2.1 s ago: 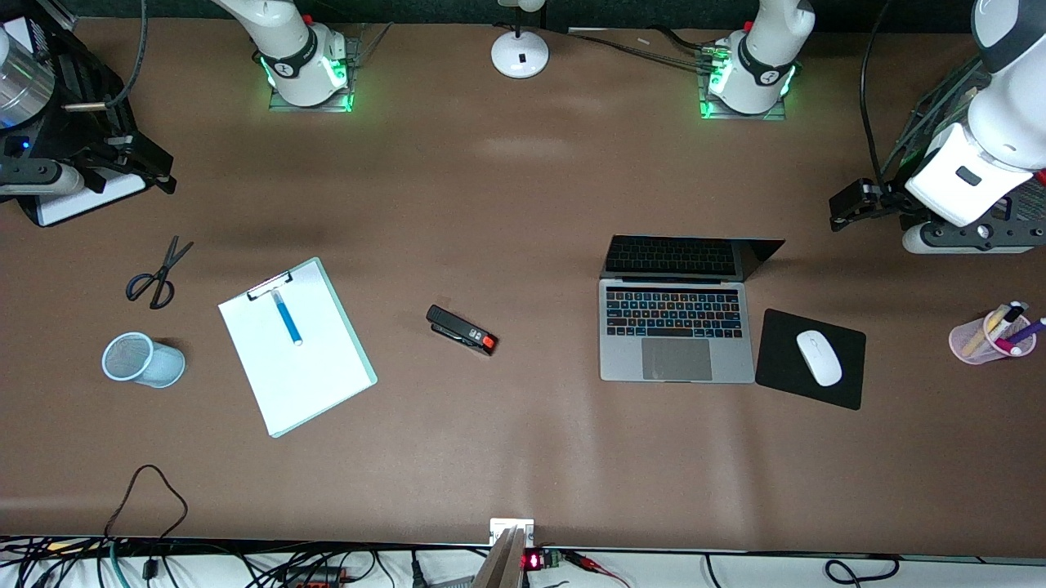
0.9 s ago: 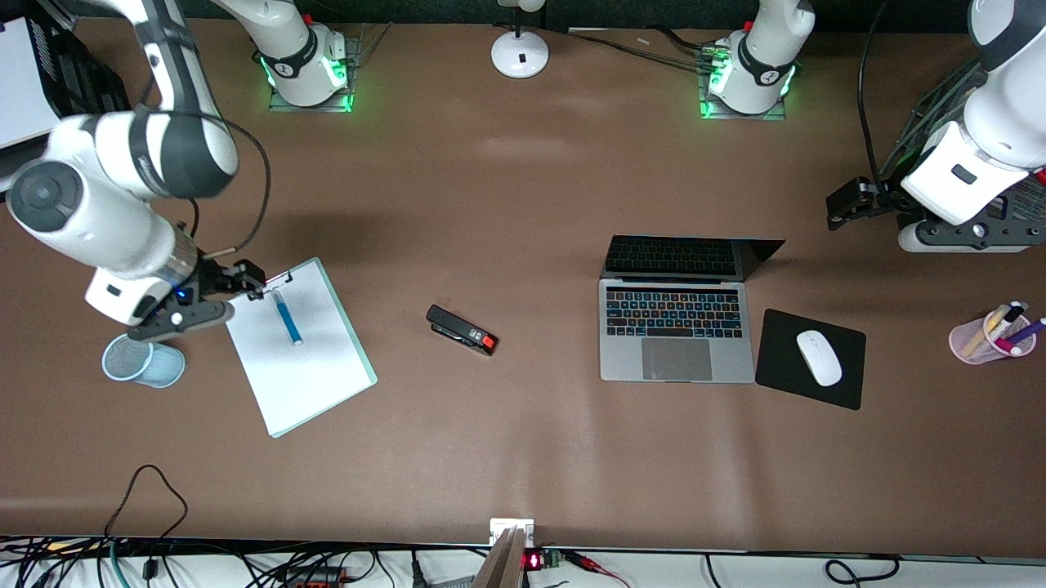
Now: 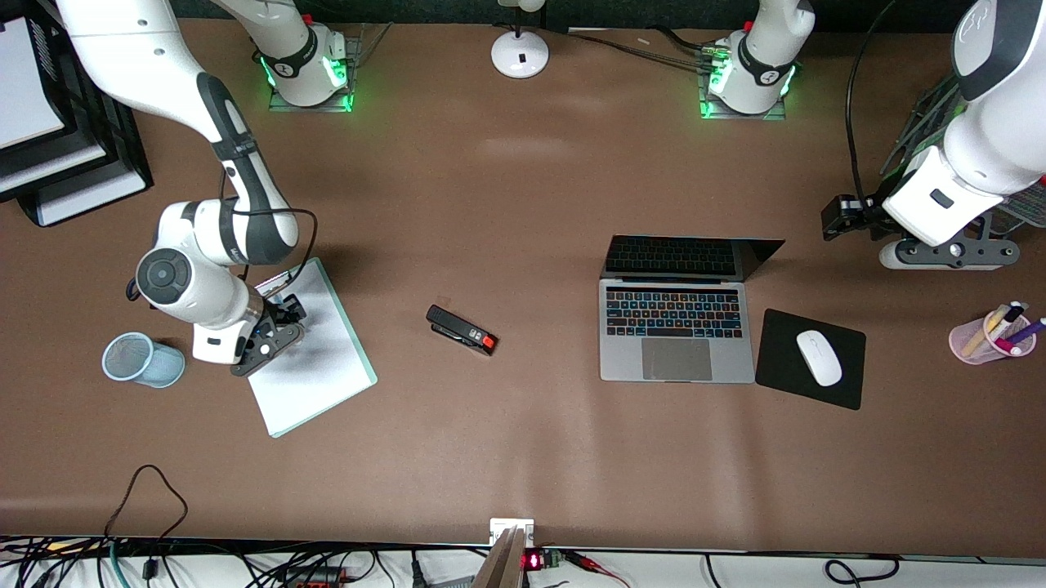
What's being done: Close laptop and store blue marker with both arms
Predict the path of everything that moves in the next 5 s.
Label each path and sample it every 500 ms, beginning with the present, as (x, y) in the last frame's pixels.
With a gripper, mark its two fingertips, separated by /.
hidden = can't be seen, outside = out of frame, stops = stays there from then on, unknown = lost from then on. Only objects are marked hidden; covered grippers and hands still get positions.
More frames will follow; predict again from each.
blue marker: hidden hidden hidden (258, 338) (188, 347) (148, 348) (115, 347) (118, 349) (135, 357) (139, 362) (139, 364)
robot's left gripper: (825, 234)/(870, 234) (843, 229)/(844, 229) (795, 205)/(796, 205) (744, 195)/(745, 195) (744, 191)/(744, 191) (728, 215)/(729, 215) (714, 250)/(715, 250) (716, 292)/(716, 293) (725, 249)/(726, 249) (703, 212)/(704, 212) (698, 262)/(699, 263)
robot's right gripper: (273, 344)/(297, 327) (282, 345)/(301, 330) (285, 345)/(294, 338) (281, 353)/(289, 348) (216, 357)/(223, 350) (136, 361)/(142, 352) (121, 356)/(127, 346) (126, 353)/(131, 344) (122, 353)/(129, 341) (91, 370)/(120, 325) (82, 362)/(114, 315)

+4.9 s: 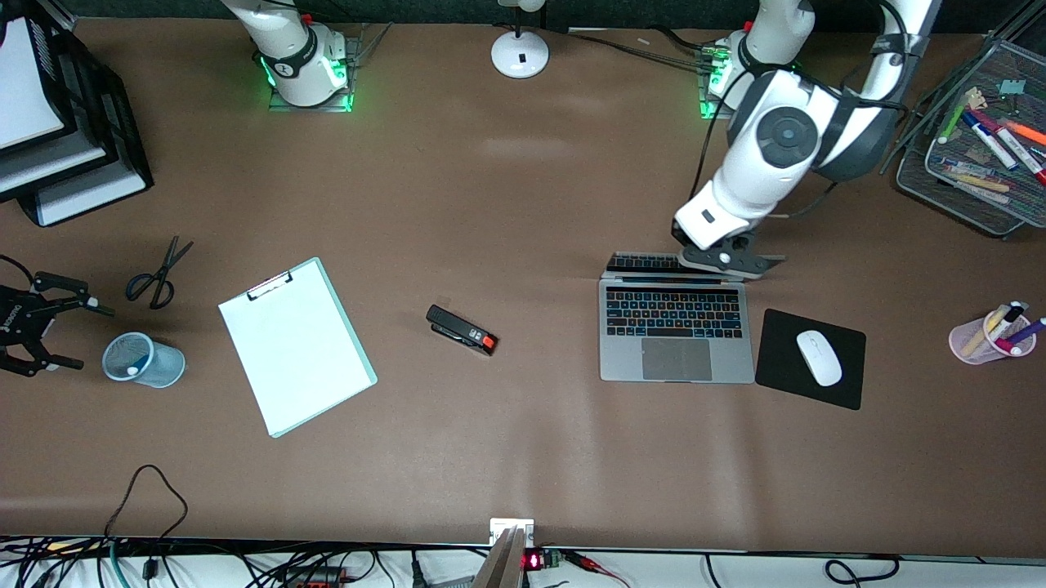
robot's left gripper: (693, 252)/(694, 252) (709, 294)/(709, 294) (695, 324)/(696, 324) (682, 340)/(683, 340) (678, 350)/(679, 350) (680, 356)/(681, 356) (726, 338)/(727, 338) (796, 278)/(811, 282) (834, 249)/(896, 259) (835, 244)/(901, 252) (843, 253)/(908, 261)
robot's right gripper: (85, 364)/(115, 316) (81, 345)/(128, 304) (96, 287)/(149, 263) (96, 212)/(157, 209) (86, 181)/(149, 183) stops

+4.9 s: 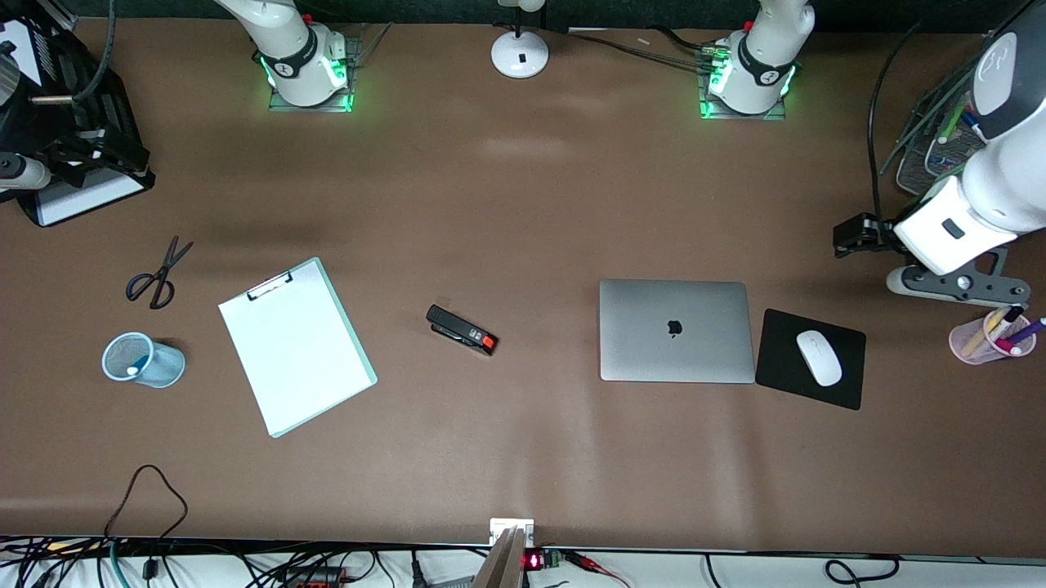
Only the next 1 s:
robot's left gripper: (837, 252)/(902, 261) (879, 244)/(947, 247) (879, 222)/(947, 224)

